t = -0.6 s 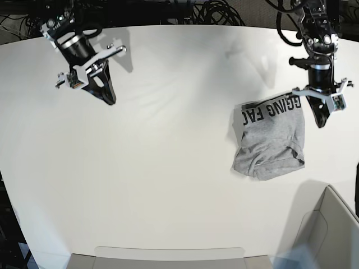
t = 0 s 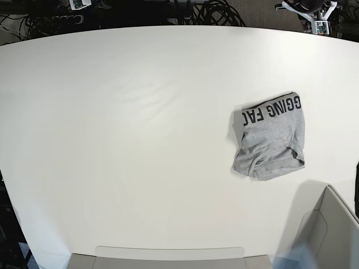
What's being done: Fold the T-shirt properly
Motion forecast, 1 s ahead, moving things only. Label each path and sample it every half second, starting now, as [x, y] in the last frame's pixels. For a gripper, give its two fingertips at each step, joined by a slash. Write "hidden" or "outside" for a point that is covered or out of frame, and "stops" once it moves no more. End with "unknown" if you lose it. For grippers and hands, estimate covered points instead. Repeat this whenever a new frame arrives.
robot's left gripper: [299, 20]/[299, 20] outside outside
robot's right gripper: [106, 7]/[106, 8] outside outside

